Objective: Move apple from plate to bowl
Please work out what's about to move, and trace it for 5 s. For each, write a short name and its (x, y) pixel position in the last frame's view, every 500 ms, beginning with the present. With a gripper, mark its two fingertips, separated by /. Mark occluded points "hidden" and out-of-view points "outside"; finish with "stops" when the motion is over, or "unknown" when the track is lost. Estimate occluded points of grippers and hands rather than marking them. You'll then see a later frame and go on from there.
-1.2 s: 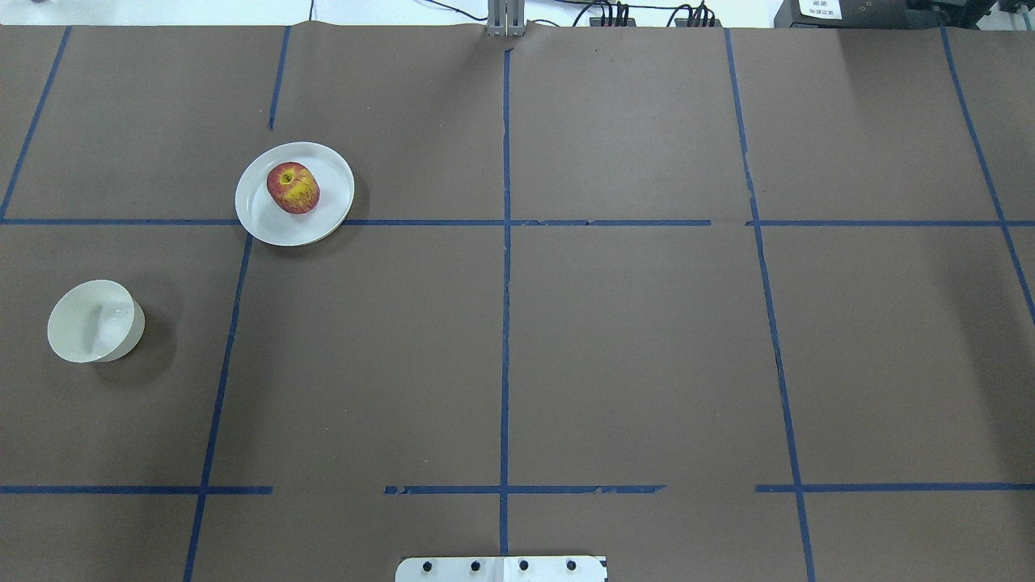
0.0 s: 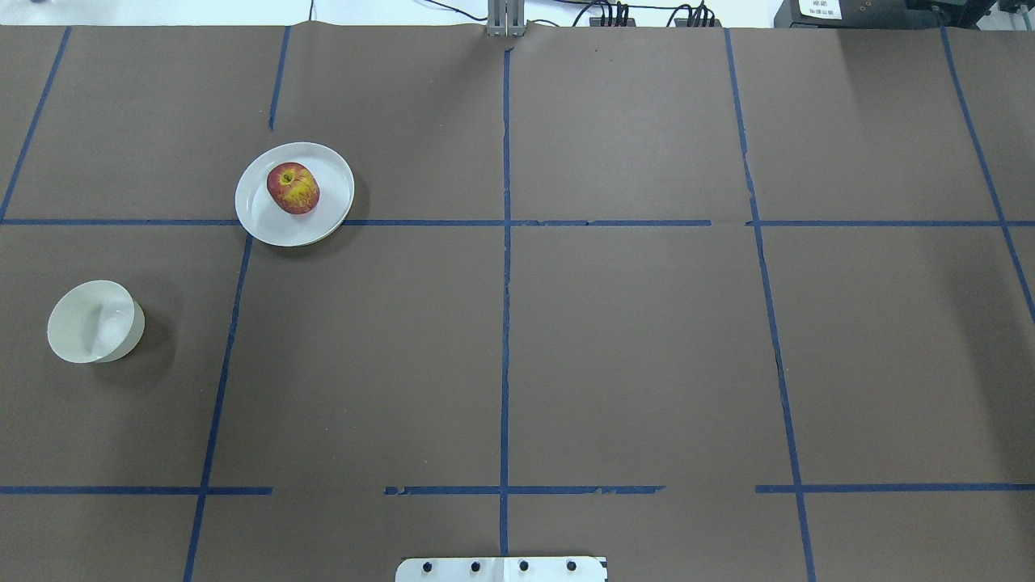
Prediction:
red and yellow apple: (293, 188) (293, 188) (293, 188) (293, 188) (293, 188) (293, 188) (264, 169) (199, 144) (74, 200) (73, 246) (72, 291)
black robot gripper: outside outside (213, 155)/(279, 151) (247, 169)/(312, 164) (260, 180)/(321, 177) (264, 186)/(319, 183) (236, 171)/(292, 168) (170, 146)/(230, 143) (42, 197)/(110, 202) (41, 245)/(107, 246) (41, 294)/(103, 290)

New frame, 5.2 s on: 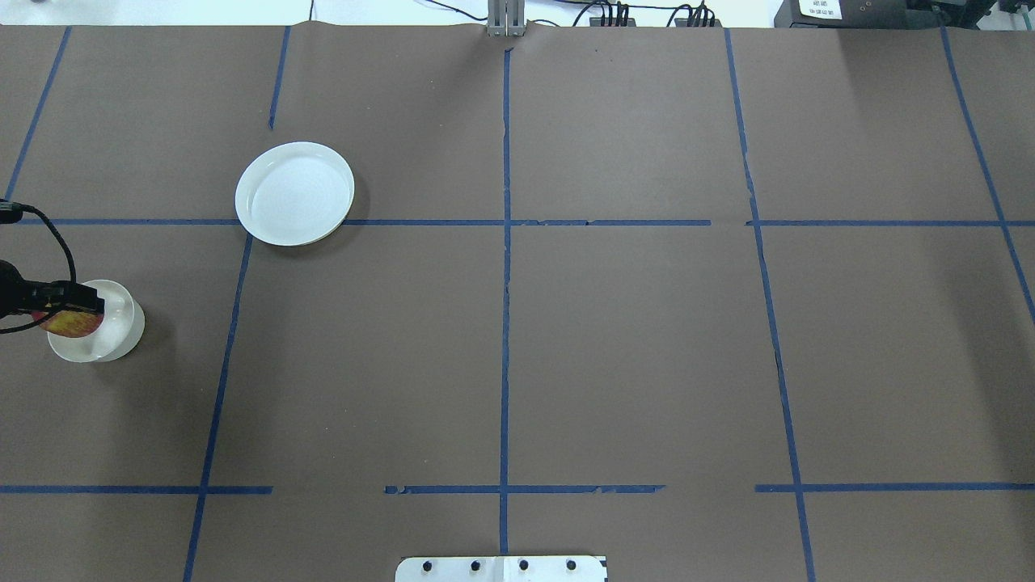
red and yellow apple: (71, 312) (81, 324) (91, 326) (97, 322) stops
black robot gripper: (40, 315)/(102, 310) (51, 326)/(112, 322) (60, 330)/(122, 326) (63, 327)/(128, 322) outside outside outside outside outside outside outside

